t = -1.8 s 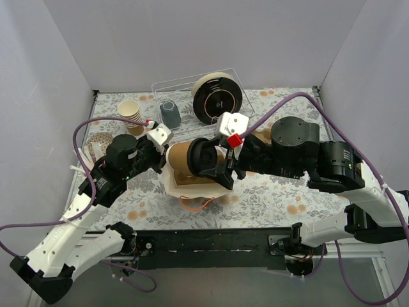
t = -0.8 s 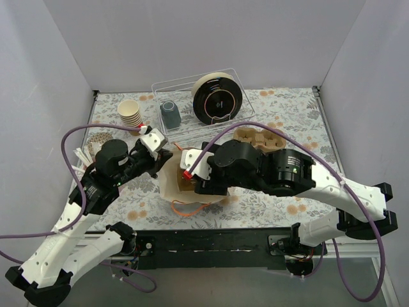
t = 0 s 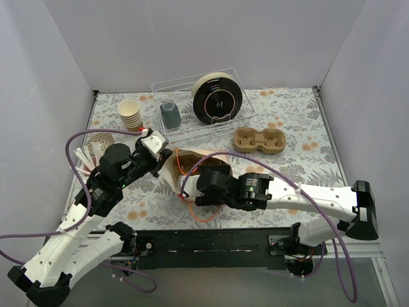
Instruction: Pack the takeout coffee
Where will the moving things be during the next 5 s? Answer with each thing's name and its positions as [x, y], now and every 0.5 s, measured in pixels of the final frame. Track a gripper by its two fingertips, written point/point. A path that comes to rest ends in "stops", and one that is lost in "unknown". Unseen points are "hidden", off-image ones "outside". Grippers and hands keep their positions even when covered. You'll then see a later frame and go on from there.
paper bag with orange handles: [195, 175] [198, 174] [201, 174] [203, 174] [204, 174] [205, 173] [207, 172] [209, 172] stops
robot's left gripper: [171, 150]/[172, 151] [179, 153]/[180, 154] [183, 155]/[184, 156] [185, 156]/[186, 157] [186, 157]/[187, 159] [186, 158]/[187, 159] [187, 160]/[188, 161] [190, 161]/[191, 163] [194, 162]/[194, 163] stops
robot's right gripper: [213, 188]/[214, 168] [214, 176]/[216, 156] [219, 175]/[216, 156] [224, 175]/[219, 156] [224, 176]/[220, 158] [224, 174]/[220, 157] [222, 171]/[219, 154] [222, 168]/[219, 150] [226, 173]/[222, 155] [226, 176]/[222, 159] [224, 171]/[220, 154]

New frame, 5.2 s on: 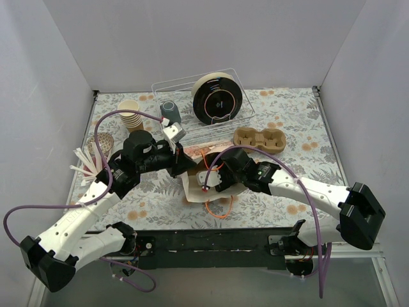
paper bag with orange handles: [212, 171] [212, 170] [210, 169] [208, 168] [209, 168] [213, 171] [219, 173] [222, 174] [224, 173] [225, 170] [222, 167]
robot's left gripper: [197, 163]/[197, 164] [198, 164]/[199, 165] [199, 164]/[200, 165] [199, 163]/[199, 163] [198, 162]/[199, 163] [199, 163]/[200, 164] [200, 161]/[201, 162] [202, 160]/[203, 161] [204, 159]/[205, 159] [205, 157]/[206, 158] [205, 155]/[206, 156]
robot's right gripper: [224, 171]/[220, 155] [222, 170]/[218, 153] [219, 169]/[214, 153] [217, 167]/[213, 151] [217, 166]/[213, 150] [224, 171]/[219, 153] [229, 174]/[224, 154] [233, 181]/[227, 158] [235, 181]/[229, 158] [231, 174]/[228, 149] [231, 171]/[230, 144]

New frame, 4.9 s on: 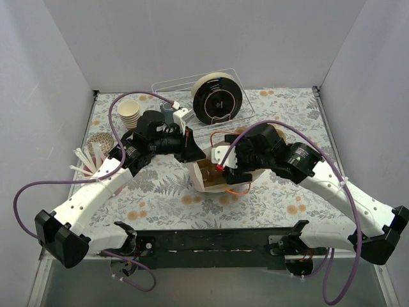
paper bag with orange handles: [223, 168] [219, 165] [214, 162] [212, 155] stops
robot's left gripper: [205, 155]/[206, 156] [206, 151]/[208, 152] [202, 148]/[209, 151] [198, 137]/[210, 143] [184, 118]/[206, 126] [139, 108]/[164, 101] [102, 160]/[123, 149] [104, 161]/[120, 154] [109, 154]/[113, 153] [102, 147]/[104, 146] [97, 137]/[99, 137]
robot's right gripper: [231, 172]/[230, 146] [227, 169]/[228, 142] [222, 159]/[228, 130] [219, 138]/[234, 111] [221, 113]/[243, 98] [225, 114]/[251, 108] [231, 137]/[252, 130] [232, 137]/[252, 130] [232, 137]/[252, 129] [230, 132]/[251, 124] [232, 129]/[253, 120]

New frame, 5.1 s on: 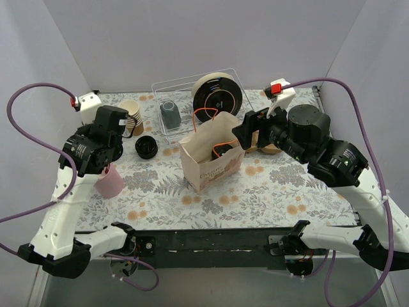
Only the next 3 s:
white wrapped straw: hidden hidden [153, 100] [192, 113] [191, 137] [195, 152] [212, 148]
robot's left gripper: [99, 139]/[101, 139] [93, 110]/[95, 109] [137, 81]/[138, 81] [181, 108]/[182, 108] [179, 122]/[180, 122] [174, 125]/[191, 126] [169, 122]/[186, 124]
robot's right gripper: [233, 128]/[255, 119] [236, 128]/[257, 118] [243, 123]/[265, 115] [246, 121]/[268, 114] [244, 125]/[266, 118] [243, 129]/[265, 124] [238, 135]/[262, 130]

